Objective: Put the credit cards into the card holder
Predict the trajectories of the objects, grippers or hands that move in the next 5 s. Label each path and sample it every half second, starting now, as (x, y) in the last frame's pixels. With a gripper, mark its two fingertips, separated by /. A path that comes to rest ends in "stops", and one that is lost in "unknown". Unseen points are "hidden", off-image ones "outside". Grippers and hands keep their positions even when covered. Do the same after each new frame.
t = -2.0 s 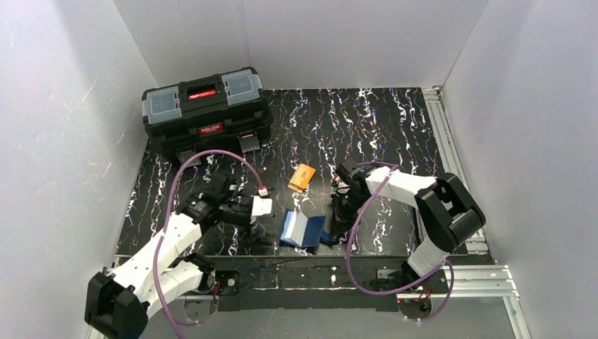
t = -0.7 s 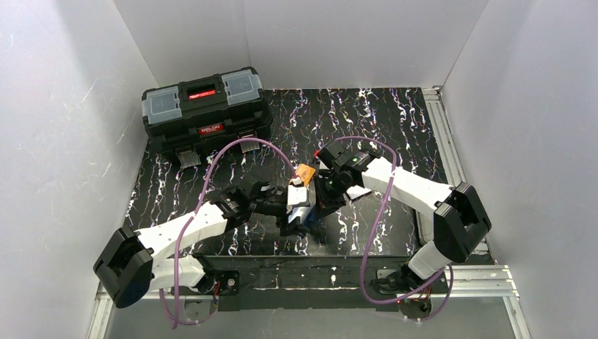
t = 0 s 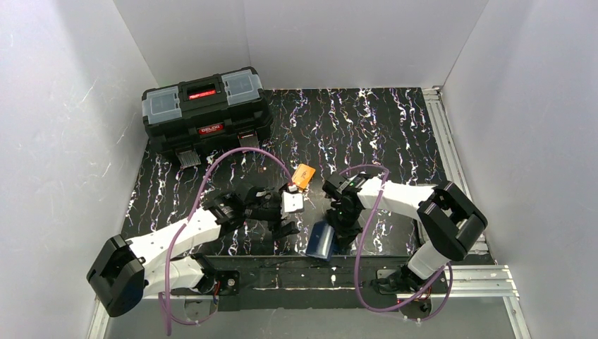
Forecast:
blue card holder: (322, 241) (314, 232) (311, 229) (311, 228) (311, 228) (310, 228) (309, 228) (310, 231) stops
left gripper: (292, 233)/(299, 228) (303, 240)/(306, 231) (301, 240)/(305, 231) (303, 242)/(306, 235) (304, 242)/(307, 235) (304, 239)/(307, 232) (304, 234)/(307, 228) (302, 237)/(306, 231) stops
right gripper: (338, 244)/(343, 245) (327, 227)/(332, 228) (323, 227)/(328, 228) (323, 227)/(328, 228) (323, 227)/(328, 228) (323, 227)/(328, 228) (323, 227)/(328, 228) (325, 231)/(330, 232) (327, 236)/(332, 237) stops

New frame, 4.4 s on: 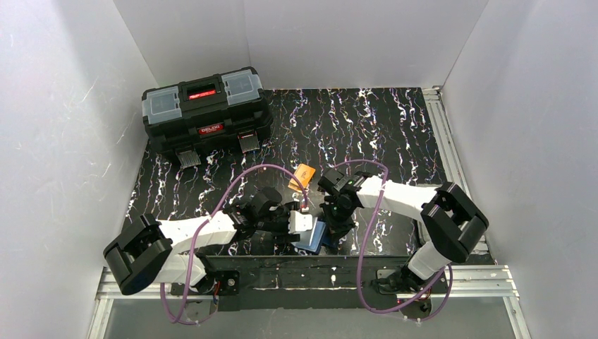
blue card holder: (311, 235) (310, 234) (309, 232) (304, 228) (301, 226) (301, 226) (302, 226) (305, 227) (306, 226) stops
left gripper: (300, 243)/(304, 237) (300, 241)/(303, 235) (299, 239)/(303, 233) (298, 233)/(302, 227) (300, 225)/(304, 219) (301, 223)/(305, 218) (300, 229)/(304, 223) stops
right gripper: (329, 240)/(334, 241) (329, 237)/(333, 238) (328, 234)/(333, 235) (324, 227)/(329, 228) (323, 225)/(328, 226) (323, 225)/(328, 226) (323, 225)/(328, 226) (326, 229)/(331, 230) (327, 230)/(334, 232) (326, 230)/(336, 232) (330, 227)/(339, 227)

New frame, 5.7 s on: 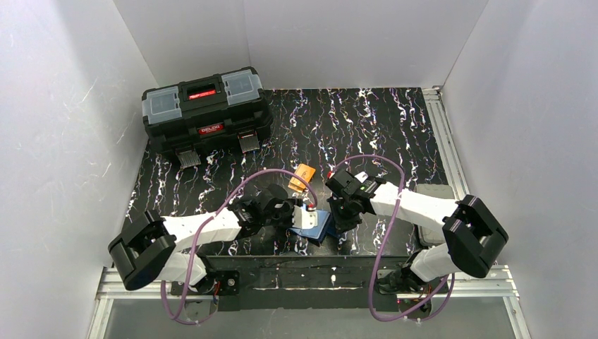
left gripper: (301, 228)/(304, 221) (303, 228)/(306, 221) (305, 230)/(308, 222) (306, 231)/(309, 223) (306, 231)/(309, 223) (304, 227)/(307, 220) (297, 220)/(300, 213) (290, 224)/(294, 217) (287, 229)/(292, 222) (286, 233)/(291, 226) (290, 229)/(295, 222)
right gripper: (335, 231)/(341, 231) (333, 231)/(340, 231) (332, 232)/(339, 232) (329, 228)/(337, 228) (324, 212)/(332, 213) (326, 219)/(332, 220) (319, 223)/(325, 224) (320, 224)/(327, 224) (325, 224)/(331, 224) (326, 222)/(333, 221) (324, 205)/(335, 205)

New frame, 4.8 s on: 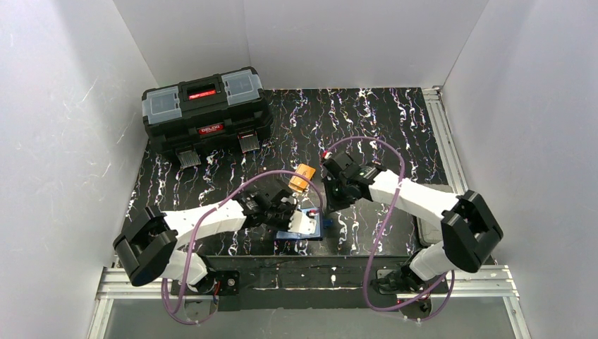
left gripper: (288, 229)/(292, 223) (293, 228)/(298, 221) (283, 209)/(294, 199) (261, 190)/(275, 175) (254, 183)/(267, 167) (255, 182)/(267, 168) (252, 185)/(265, 171) (251, 185)/(263, 171) (253, 184)/(265, 171) stops
right gripper: (326, 212)/(336, 211) (320, 196)/(333, 198) (321, 185)/(337, 186) (305, 169)/(320, 168) (289, 159)/(303, 159) (278, 157)/(291, 158) (276, 160)/(287, 162) (275, 164)/(285, 165) (276, 165)/(286, 166) stops

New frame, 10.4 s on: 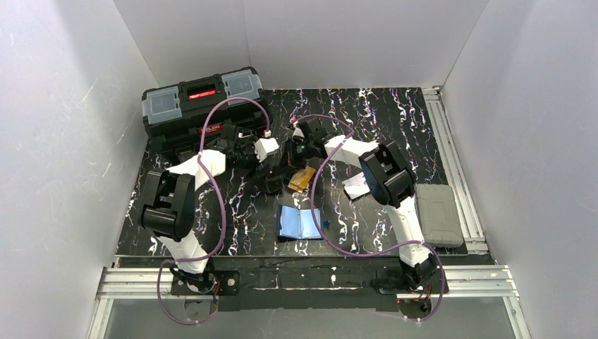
right gripper: (276, 174)/(279, 177) (274, 170)/(278, 173) (272, 164)/(276, 167) (271, 165)/(274, 168) (269, 165)/(273, 168) (266, 165)/(272, 168) (262, 168)/(275, 172) (267, 169)/(280, 172) (270, 170)/(283, 174) stops

